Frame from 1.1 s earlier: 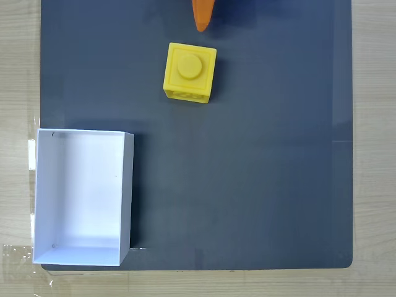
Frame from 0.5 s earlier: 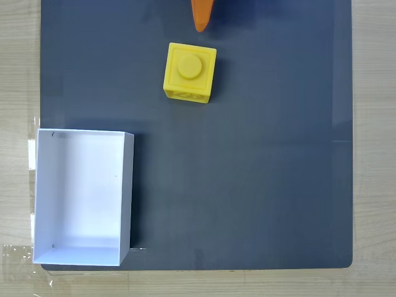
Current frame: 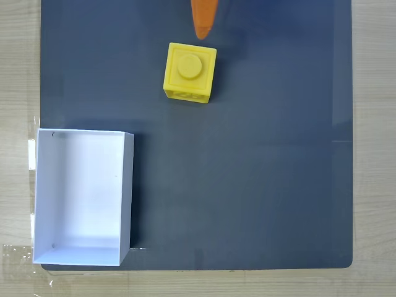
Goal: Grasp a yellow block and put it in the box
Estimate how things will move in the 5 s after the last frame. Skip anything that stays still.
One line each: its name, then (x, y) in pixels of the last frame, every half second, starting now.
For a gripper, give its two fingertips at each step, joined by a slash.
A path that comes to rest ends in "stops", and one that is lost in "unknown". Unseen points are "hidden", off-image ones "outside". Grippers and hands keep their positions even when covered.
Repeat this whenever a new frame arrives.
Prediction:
yellow block: (190, 73) (190, 73) (190, 73) (190, 73) (195, 76) (203, 133) (78, 226) (66, 220) (81, 210) (82, 222) (82, 222)
gripper: (203, 38)/(203, 38) (206, 25)/(202, 78) (204, 34)/(198, 93) (203, 46)/(197, 99) (202, 52)/(199, 80) (232, 106)/(234, 138) (69, 204)/(43, 235) (83, 201)/(69, 226) (95, 192)/(82, 218) (94, 191)/(72, 240) (106, 173)/(103, 179)

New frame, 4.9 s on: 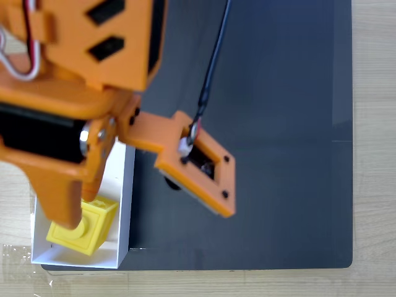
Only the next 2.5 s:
gripper: (89, 193)/(80, 210) (183, 35)/(183, 36) (198, 33)/(199, 35) stops

